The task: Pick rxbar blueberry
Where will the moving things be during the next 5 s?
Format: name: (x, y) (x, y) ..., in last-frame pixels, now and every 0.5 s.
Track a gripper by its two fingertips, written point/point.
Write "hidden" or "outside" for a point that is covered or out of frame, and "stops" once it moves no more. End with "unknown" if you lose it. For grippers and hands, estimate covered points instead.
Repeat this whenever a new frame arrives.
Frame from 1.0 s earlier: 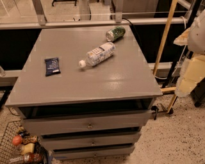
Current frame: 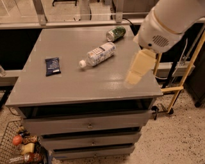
robot gripper: (127, 86)/(134, 40) (93, 85)/(109, 39) (86, 84)/(105, 40) (74, 81)/(98, 42) (56, 73)/(88, 42) (40, 68)/(78, 44) (33, 72)/(72, 50) (28, 73)/(68, 54) (29, 70)/(69, 53) (31, 72)/(69, 56) (36, 73)/(68, 59)

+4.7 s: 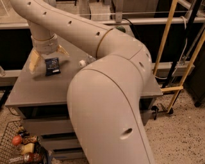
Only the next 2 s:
dark blue rxbar blueberry bar: (53, 67) (53, 67) (53, 67) (54, 64) (55, 61)
robot gripper: (32, 73)/(69, 56) (38, 74)/(67, 60) (45, 75)/(66, 64) (50, 72)/(63, 64) (51, 69)/(63, 61)

